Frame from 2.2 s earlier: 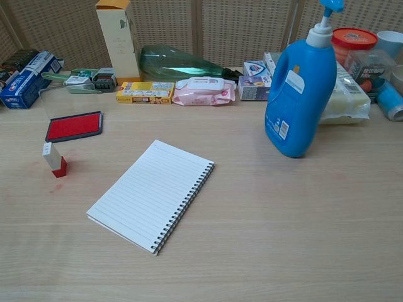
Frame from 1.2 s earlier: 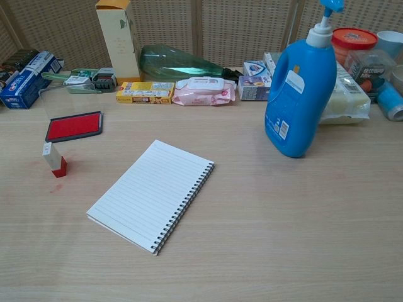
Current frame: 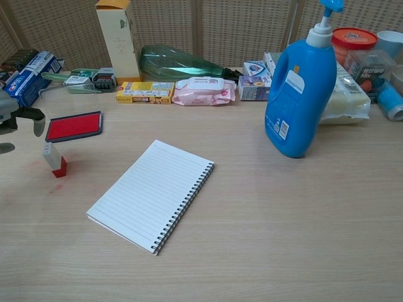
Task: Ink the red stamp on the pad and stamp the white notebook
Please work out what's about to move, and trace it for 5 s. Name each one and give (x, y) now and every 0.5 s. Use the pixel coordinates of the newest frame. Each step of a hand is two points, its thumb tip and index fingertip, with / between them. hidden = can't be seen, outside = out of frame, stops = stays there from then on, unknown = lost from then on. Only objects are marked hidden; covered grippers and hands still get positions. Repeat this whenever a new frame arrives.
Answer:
red and white stamp: (55, 160) (55, 160) (55, 160) (55, 160) (54, 157) (47, 137) (43, 113) (53, 111) (56, 120) (55, 119) (62, 107)
grey robot hand: (13, 147)/(38, 135) (22, 150)/(45, 140) (33, 152)/(54, 143) (42, 153)/(59, 148) (43, 149)/(53, 150) (35, 129)/(45, 130) (31, 106)/(41, 105) (43, 104)/(52, 103) (46, 113)/(55, 112) (45, 113)/(54, 113) (52, 100)/(61, 100)

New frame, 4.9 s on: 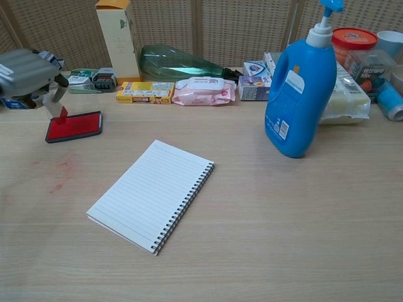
red and white stamp: (55, 108) (89, 104) (148, 151) (150, 165) (151, 172) (151, 165) (124, 137) (84, 120) (74, 150) (76, 158) (79, 158)
grey robot hand: (45, 101)/(55, 101) (77, 97)/(88, 97) (137, 138)/(149, 143) (139, 154)/(151, 159) (141, 164)/(153, 169) (143, 158)/(154, 162) (113, 129)/(126, 133) (72, 113)/(87, 115) (63, 144)/(75, 145) (65, 150)/(76, 150) (63, 145)/(73, 142)

